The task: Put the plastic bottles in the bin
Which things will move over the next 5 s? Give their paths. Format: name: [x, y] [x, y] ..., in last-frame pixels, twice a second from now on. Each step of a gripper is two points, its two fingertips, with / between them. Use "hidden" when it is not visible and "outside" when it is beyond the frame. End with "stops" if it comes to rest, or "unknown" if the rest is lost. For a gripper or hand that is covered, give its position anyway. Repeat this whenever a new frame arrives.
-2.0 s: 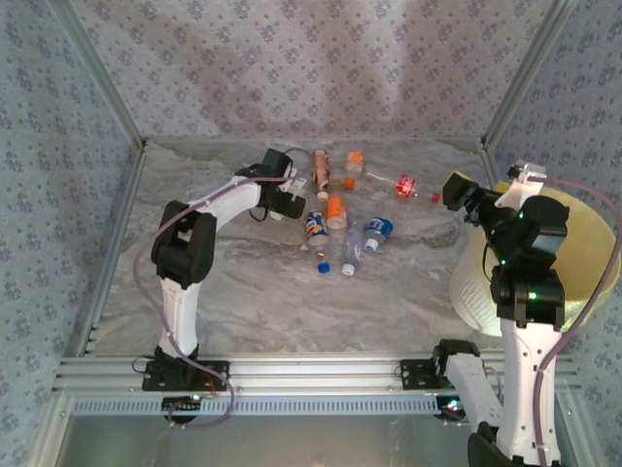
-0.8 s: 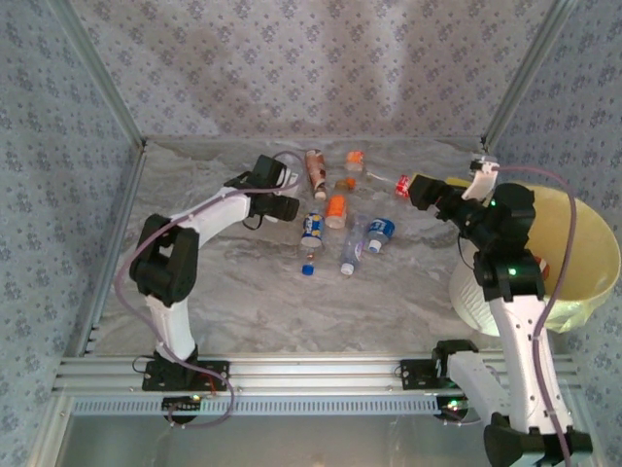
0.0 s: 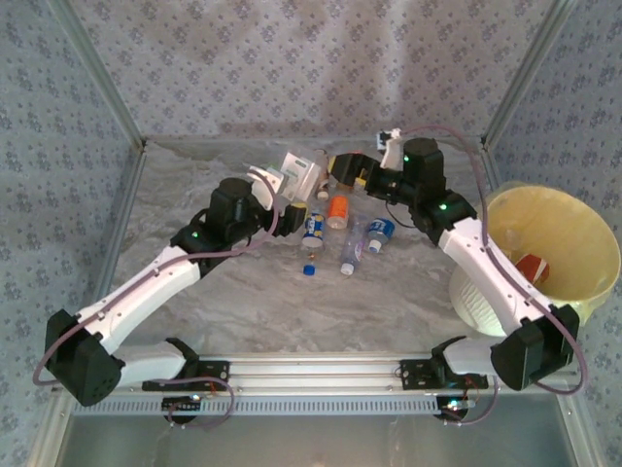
clear bottle with white label: [294, 187] [312, 193] [316, 192] [334, 189] [399, 183] [501, 177] hidden [522, 250] [509, 257] hidden [507, 253]
robot's left gripper: [276, 191]/[303, 205] [292, 199]/[317, 218] [296, 197]/[321, 217] [302, 194]/[330, 217] [270, 186]/[303, 201] [249, 188]/[284, 192] [248, 191]/[283, 193] [244, 196]/[278, 195] [245, 200]/[278, 197] [241, 204]/[274, 200] [232, 205]/[265, 198]
robot's right gripper: [331, 164]/[353, 174] [311, 167]/[333, 174] [316, 175]/[330, 178] [328, 173]/[343, 176] [405, 164]/[428, 166] [490, 165]/[522, 170] [550, 179]/[585, 191] [546, 216]/[572, 233] [546, 208]/[590, 238] [452, 167]/[496, 179] [359, 198]/[398, 200]

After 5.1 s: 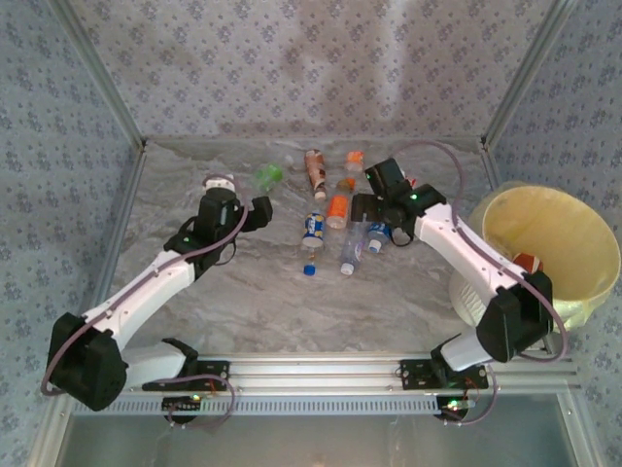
water bottle with blue label and white cap: [383, 226] [383, 226] [383, 226] [386, 208] [389, 189] [414, 179] [491, 183] hidden hidden hidden hidden
robot's right gripper: [362, 209]/[398, 214] [379, 207]/[405, 218] [376, 211]/[398, 222] [382, 209]/[399, 217] [382, 172]/[400, 177] [410, 158]/[432, 161] [493, 164]/[520, 172] [568, 212]/[591, 228] [572, 244]/[604, 273] [553, 217]/[595, 250] [526, 196]/[567, 228]

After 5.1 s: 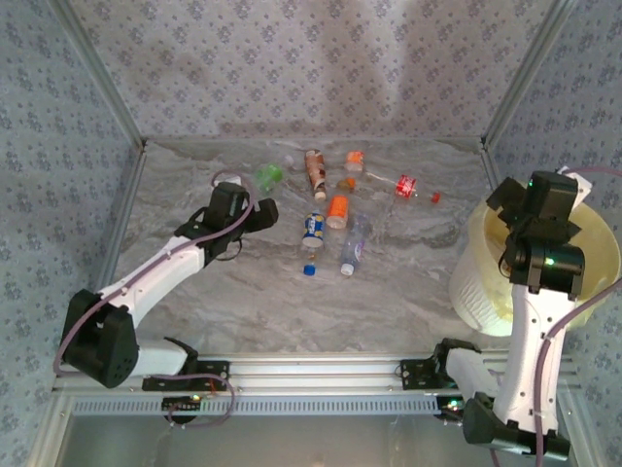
Pepsi bottle with blue cap: [313, 234] [313, 234] [313, 234] [313, 234] [311, 233] [310, 216] [314, 203] [323, 198] [334, 197] [356, 193] [460, 169]
robot's left gripper: [238, 217]/[270, 208] [264, 229]/[296, 224] [288, 248]/[320, 247] [298, 253]/[326, 254] [299, 251]/[319, 253] [299, 235]/[317, 239] [309, 215]/[323, 222] [321, 217]/[331, 225] [323, 216]/[334, 226] [311, 212]/[331, 226] [262, 204]/[290, 204]
robot's right gripper: [512, 192]/[552, 222] [408, 176]/[447, 189] [377, 188]/[414, 199] [378, 189]/[414, 200] [377, 187]/[413, 198] [368, 185]/[401, 197] [339, 175]/[363, 179] [316, 180]/[337, 180] [318, 175]/[329, 177] [348, 172]/[361, 173] [450, 148]/[470, 151]

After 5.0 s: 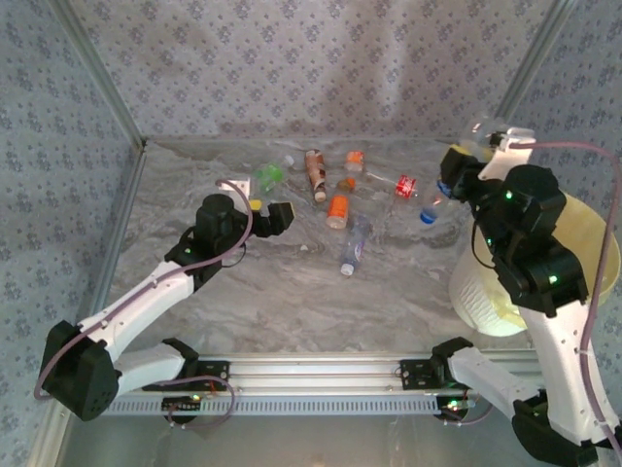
Pepsi bottle with blue cap: [460, 169] [530, 167] hidden hidden hidden [500, 249] [500, 249] [500, 249] [500, 249] [500, 249] hidden
clear bottle with pale purple label: [355, 243] [355, 243] [355, 243] [355, 243] [355, 243] [355, 243] [355, 243] [357, 245] [362, 248] [369, 224] [420, 181]
robot's left gripper: [261, 203]/[290, 204] [258, 205]/[286, 202] [260, 206]/[287, 201] [259, 209]/[286, 204] [255, 215]/[283, 208] [243, 221]/[271, 210] [239, 222]/[267, 211] stops
robot's right gripper: [452, 148]/[472, 151] [546, 151]/[571, 159] [531, 192]/[561, 203] [505, 195]/[548, 212] [423, 172]/[464, 177] [352, 204]/[389, 206] [350, 223]/[381, 230] [348, 231]/[374, 237] [354, 241]/[372, 246] [358, 212]/[373, 214] [409, 164]/[429, 165]

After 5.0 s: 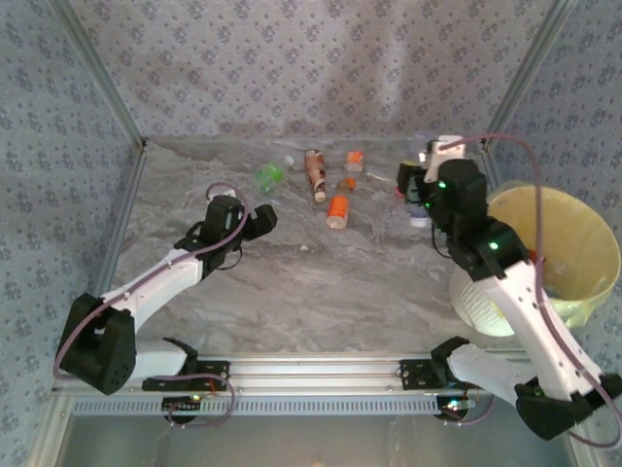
clear bottle with pale purple label: [420, 181] hidden [580, 251] [572, 265] [559, 288] stops
bottle with green label: [271, 175] [271, 175] [271, 175] [271, 175] [271, 175] [271, 175] [271, 175] [271, 175] [269, 175] [293, 188] [312, 196]
robot's left gripper: [241, 225]/[269, 213] [246, 228]/[273, 215] [247, 222]/[274, 210] [252, 214]/[279, 201] [248, 200]/[278, 192] [246, 181]/[276, 190] [244, 171]/[270, 185] [252, 176]/[270, 187] [252, 189]/[265, 195] [273, 201]/[289, 209] [296, 212]/[313, 223]
robot's right gripper: [407, 165]/[427, 165] [532, 172]/[556, 181] [562, 210]/[585, 223] [581, 233]/[617, 264] [488, 187]/[532, 204] [407, 183]/[446, 179] [404, 184]/[443, 179] [415, 181]/[459, 176] [408, 186]/[449, 181] [368, 191]/[404, 188] [326, 188]/[357, 188]

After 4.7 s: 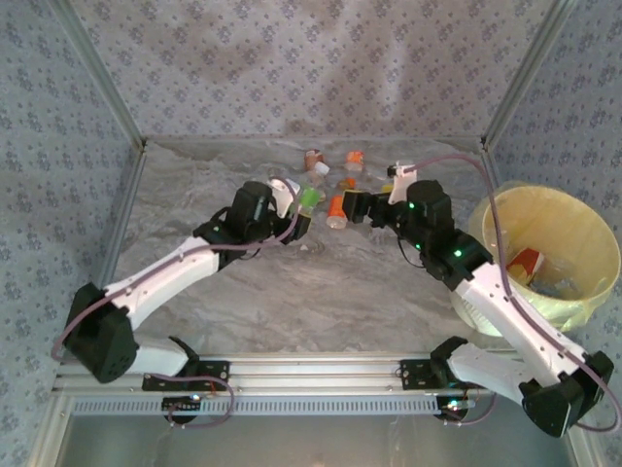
bottle with green label: [309, 196] [314, 196] [319, 197] [357, 192] [403, 185] [462, 183] [537, 190] [535, 219] hidden hidden [530, 233]
robot's left gripper: [290, 208]/[306, 217] [297, 209]/[313, 221] [300, 205]/[317, 217] [301, 200]/[328, 219] [287, 194]/[318, 212] [266, 194]/[300, 204] [262, 193]/[296, 202] [266, 192]/[299, 200] [263, 194]/[297, 200] [248, 197]/[283, 198] [233, 206]/[266, 200]
robot's right gripper: [348, 192]/[382, 189] [314, 183]/[342, 184] [305, 184]/[327, 190] [312, 182]/[327, 187] [371, 171]/[388, 175] [459, 164]/[482, 172] [529, 177]/[557, 192] [548, 193]/[574, 214] [548, 188]/[586, 224] [469, 160]/[509, 176] [380, 160]/[420, 155]

